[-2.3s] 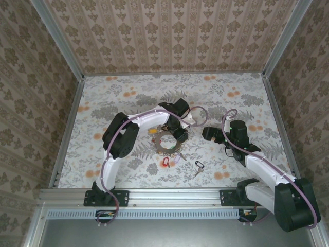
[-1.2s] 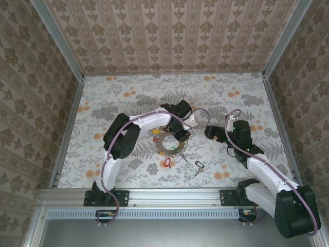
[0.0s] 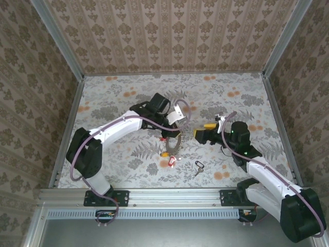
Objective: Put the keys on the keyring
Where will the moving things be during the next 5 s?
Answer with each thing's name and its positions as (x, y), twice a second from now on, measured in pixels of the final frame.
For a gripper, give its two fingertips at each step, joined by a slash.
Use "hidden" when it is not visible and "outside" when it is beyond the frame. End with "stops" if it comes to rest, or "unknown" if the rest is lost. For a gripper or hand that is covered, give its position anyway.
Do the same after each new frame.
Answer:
metal ring disc with tagged keys: (173, 142) (184, 143) (180, 145) (178, 145) (179, 145) (178, 146) (177, 149) (172, 153) (169, 155) stops
robot's left gripper: (180, 134)/(180, 134) (181, 132)/(181, 132) (180, 132)/(181, 132) (181, 133)/(181, 133) (181, 133)/(181, 133) (180, 135)/(180, 135) (180, 135)/(180, 135) (165, 130)/(168, 133) (159, 150)/(163, 154) (149, 148)/(154, 150) (154, 139)/(160, 142)
robot's right gripper: (194, 130)/(204, 126) (187, 131)/(189, 128) (183, 136)/(184, 133) (181, 138)/(181, 136) (180, 139)/(180, 138) (180, 140)/(181, 137) (183, 138)/(187, 130) (190, 134)/(200, 129) (190, 137)/(202, 133) stops

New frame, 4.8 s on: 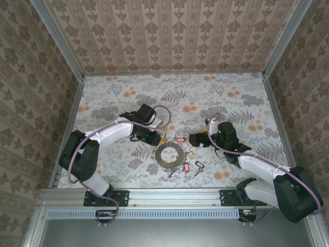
metal ring disc with tagged keys: (169, 155) (169, 155) (170, 155) (170, 157) (171, 158) (173, 159) stops
robot's left gripper: (153, 141)/(158, 143) (155, 141)/(161, 144) (156, 147)/(161, 150) (157, 150)/(161, 152) (158, 152)/(160, 153) (158, 154)/(158, 154) (157, 156)/(159, 157) (161, 156)/(166, 161) (162, 159)/(165, 164) (159, 160)/(161, 164) (158, 161)/(158, 161)

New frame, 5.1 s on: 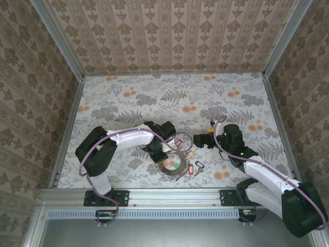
metal ring disc with tagged keys: (172, 162) (169, 159) (171, 160) (171, 160) (171, 160) (170, 153) (170, 146) (172, 144) (175, 141) (174, 140) (177, 137)
robot's left gripper: (158, 161)/(159, 161) (157, 154)/(157, 155) (159, 155)/(159, 155) (157, 154)/(159, 156) (157, 157)/(157, 158) (157, 148)/(157, 148) (169, 139)/(169, 139) (173, 134)/(173, 134) (173, 131)/(173, 131) (173, 130)/(173, 130) (178, 126)/(178, 126)
robot's right gripper: (194, 135)/(207, 131) (194, 135)/(207, 131) (194, 135)/(207, 131) (194, 135)/(207, 131) (194, 135)/(207, 131) (192, 135)/(203, 130) (182, 137)/(186, 130) (178, 136)/(179, 133) (175, 140)/(177, 134) (177, 135)/(178, 134) (183, 131)/(184, 130)

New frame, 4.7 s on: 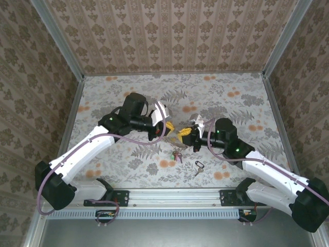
metal ring disc with tagged keys: (174, 139) (179, 135) (184, 131) (184, 130) (184, 129) (182, 128) (181, 127) (180, 126) (180, 126) (174, 128) (172, 131)
robot's left gripper: (173, 129)/(173, 130) (179, 126)/(179, 127) (180, 125)/(180, 125) (180, 127)/(180, 127) (180, 128)/(180, 128) (181, 126)/(181, 126) (182, 125)/(182, 125) (184, 123)/(184, 123) (184, 122)/(184, 122) (176, 121)/(176, 121) (175, 120)/(175, 120)
robot's right gripper: (178, 134)/(178, 134) (185, 131)/(185, 131) (186, 131)/(186, 130) (186, 133)/(186, 132) (185, 133)/(186, 132) (186, 132)/(186, 131) (186, 132)/(187, 131) (187, 131)/(188, 130) (188, 130)/(188, 129) (188, 134)/(192, 129) (187, 128)/(190, 124)

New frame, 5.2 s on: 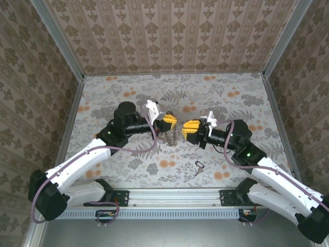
metal ring disc with tagged keys: (172, 132) (182, 140) (176, 138) (179, 139) (182, 141) (177, 144) (175, 143) (175, 142) stops
robot's left gripper: (176, 121)/(176, 121) (178, 125)/(178, 126) (179, 125)/(179, 126) (180, 126)/(180, 126) (180, 129)/(180, 130) stops
robot's right gripper: (182, 130)/(184, 125) (178, 130)/(179, 127) (178, 128)/(178, 128) (178, 132)/(180, 127) (183, 128)/(184, 125) (182, 131)/(183, 127) (183, 134)/(183, 129) (180, 135)/(181, 133) stops

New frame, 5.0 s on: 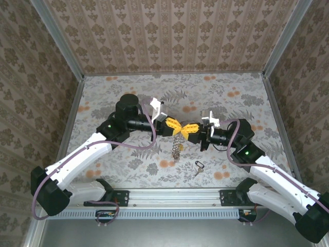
metal ring disc with tagged keys: (177, 142) (180, 143) (177, 142) (177, 140) (178, 142) (177, 145) (177, 148) (176, 149) (175, 148) (177, 150) (178, 151)
robot's left gripper: (181, 129)/(181, 129) (181, 129)/(181, 130) (182, 128)/(181, 131) (176, 125)/(177, 133) (173, 123)/(174, 130) (177, 127)/(177, 133) (179, 134)/(178, 140) (178, 136)/(178, 141) (175, 131)/(175, 137) (177, 136)/(176, 140) (177, 138)/(176, 140)
robot's right gripper: (181, 131)/(181, 131) (181, 131)/(181, 130) (182, 131)/(182, 130) (182, 131)/(182, 131) (183, 132)/(183, 131) (182, 138)/(182, 138) (181, 139)/(181, 139) stops

